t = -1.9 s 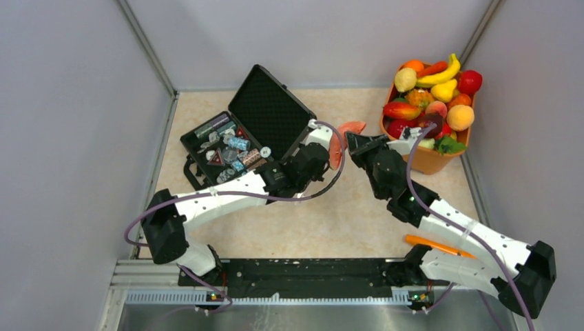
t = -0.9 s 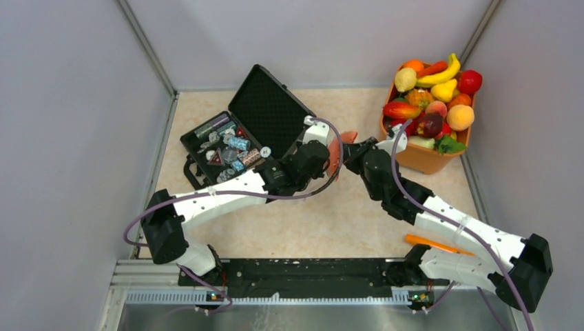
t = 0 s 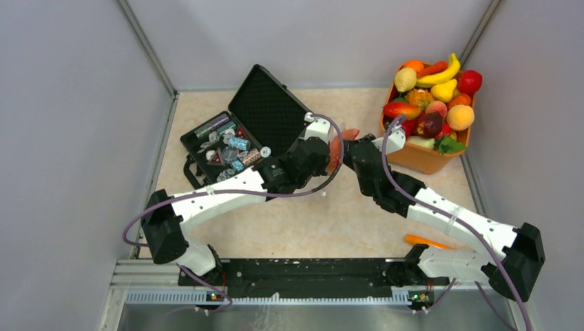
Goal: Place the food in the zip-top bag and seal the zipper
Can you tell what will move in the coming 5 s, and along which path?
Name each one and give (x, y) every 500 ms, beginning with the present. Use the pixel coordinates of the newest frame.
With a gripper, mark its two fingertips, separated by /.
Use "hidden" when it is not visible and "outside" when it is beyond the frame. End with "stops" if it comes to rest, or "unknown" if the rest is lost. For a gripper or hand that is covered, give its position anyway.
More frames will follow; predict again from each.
watermelon slice: (339, 151) (326, 159) (314, 168) (308, 172) (304, 156) (305, 145) (300, 156) (287, 177) (289, 185) stops
clear zip-top bag: (325, 165) (324, 160) (320, 157) (317, 155) (314, 140) (316, 126) (314, 134) (304, 155) (301, 171) (300, 179) (302, 179)
robot's left gripper: (323, 157)/(323, 157) (325, 152)/(325, 152) (319, 145)/(319, 145) (320, 145)/(320, 145) (316, 140)/(316, 140) (286, 107)/(286, 107) (306, 118)/(306, 118) (300, 136)/(300, 136) (310, 160)/(310, 160) (322, 164)/(322, 164) (320, 173)/(320, 173)
robot's right gripper: (346, 142)/(347, 142) (333, 139)/(340, 142) (339, 137)/(351, 141) (328, 138)/(338, 140) (331, 139)/(331, 139) (329, 115)/(330, 115) (336, 114)/(336, 114) (327, 137)/(328, 137) (349, 140)/(374, 137) (432, 108)/(457, 123) (427, 116)/(448, 131)

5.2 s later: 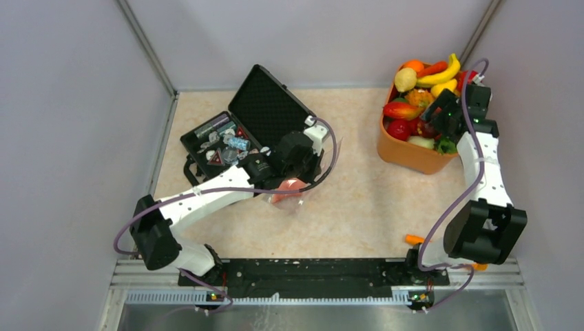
dark red apple: (426, 126) (426, 126) (399, 127) (360, 139) (340, 151) (335, 160) (336, 164) (338, 163) (340, 164) (340, 170) (337, 176)
robot's right gripper: (424, 117)/(443, 131) (423, 117)/(440, 130) (415, 102)/(431, 112) (357, 132)/(367, 138) (337, 143)/(347, 148) (330, 158)/(342, 162) (326, 157)/(343, 158) (329, 157)/(349, 158) (327, 154)/(350, 155) (331, 150)/(342, 151) (329, 160)/(345, 161)

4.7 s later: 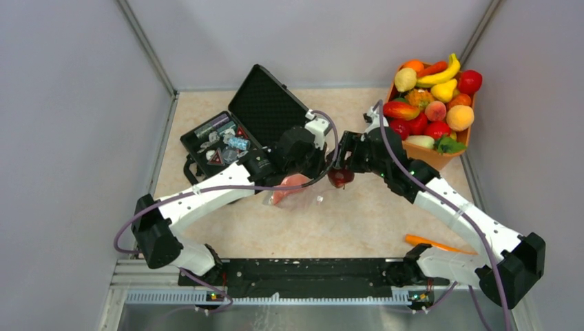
clear zip-top bag: (306, 180) (306, 178) (308, 177) (311, 174) (314, 172) (318, 172) (321, 173) (320, 169) (317, 170) (312, 175) (312, 175)
dark red apple: (340, 174) (334, 178) (332, 173) (329, 169) (317, 175) (309, 180) (311, 180) (310, 175) (307, 179) (302, 186) (303, 187)
robot's left gripper: (326, 166)/(326, 166) (324, 162)/(324, 162) (324, 160)/(324, 160) (321, 157)/(321, 157) (321, 156)/(321, 156) (315, 162)/(325, 167) (318, 177)/(328, 182) (311, 167)/(311, 167) (307, 140)/(307, 140) (313, 162)/(313, 162) (317, 167)/(317, 167)
robot's right gripper: (328, 156)/(346, 158) (329, 165)/(342, 165) (334, 155)/(350, 157) (348, 159)/(357, 160) (345, 163)/(345, 163) (346, 158)/(346, 158) (345, 158)/(345, 158) (346, 158)/(346, 158) (342, 150)/(343, 150) (344, 154)/(361, 154) (389, 120)/(409, 127)

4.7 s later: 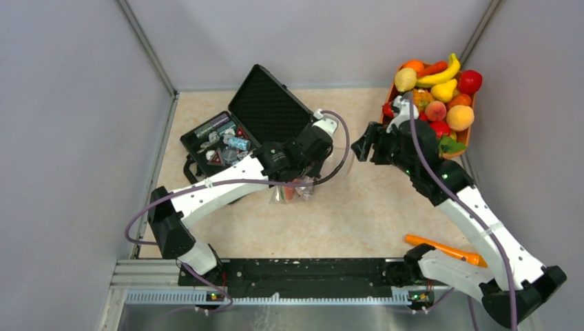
red-orange mango: (401, 111) (401, 111) (401, 111) (400, 110) (400, 109) (399, 108) (395, 111) (380, 122) (346, 146) (341, 150) (321, 163)
robot's right gripper: (355, 144)/(374, 145) (405, 114)/(424, 127) (412, 102)/(421, 116) (405, 106)/(414, 121) (404, 104)/(409, 113) (406, 102)/(410, 109) (408, 93)/(413, 99) (391, 109)/(397, 114) (350, 135)/(357, 136) (342, 139)/(351, 139) (329, 139)/(346, 141)

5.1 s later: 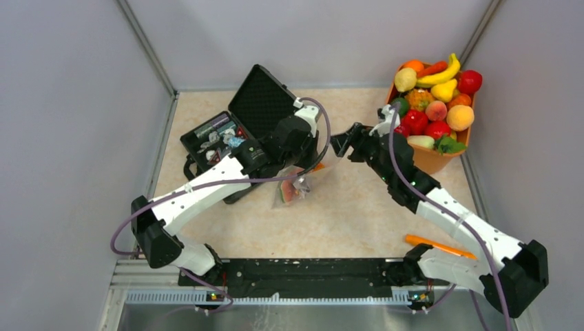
watermelon slice: (288, 188) (292, 192) (293, 195) stops
red-orange mango: (313, 168) (314, 171) (317, 174) (320, 178) stops
pink-orange peach: (436, 111) hidden hidden (436, 111) (436, 111) (436, 111) (432, 111) (417, 114) (394, 118) (355, 127) (333, 149)
robot's left gripper: (317, 156)/(317, 156) (302, 140)/(302, 140) (310, 158)/(310, 158) stops
robot's right gripper: (331, 137)/(348, 138) (376, 124)/(400, 130) (422, 106)/(446, 118) (424, 104)/(444, 114) (431, 103)/(449, 109) (429, 108)/(449, 113) (428, 109)/(442, 113) (421, 108)/(435, 112) (394, 112)/(404, 117) (354, 130)/(362, 128) (334, 154)/(341, 149)

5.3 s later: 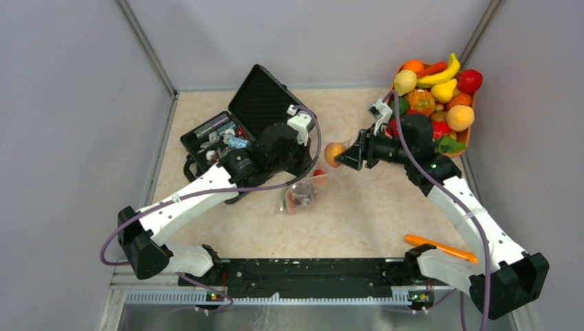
dark red apple: (302, 194) (298, 194) (294, 194) (292, 194) stops
pink-orange peach: (336, 155) (334, 156) (316, 182) (314, 181) (312, 181) (311, 181) stops
orange basket of toy produce: (427, 119) (427, 119) (427, 119) (427, 119) (427, 119) (427, 119) (427, 119) (427, 119) (422, 124) (414, 133) (408, 139)
robot's right gripper: (336, 157)/(344, 153) (333, 159)/(342, 154) (333, 154)/(346, 147) (362, 129)/(385, 126) (397, 120)/(422, 127) (396, 126)/(419, 132) (389, 130)/(412, 131) (385, 139)/(407, 140) (375, 142)/(394, 140) (354, 156)/(371, 150) (347, 159)/(366, 153)

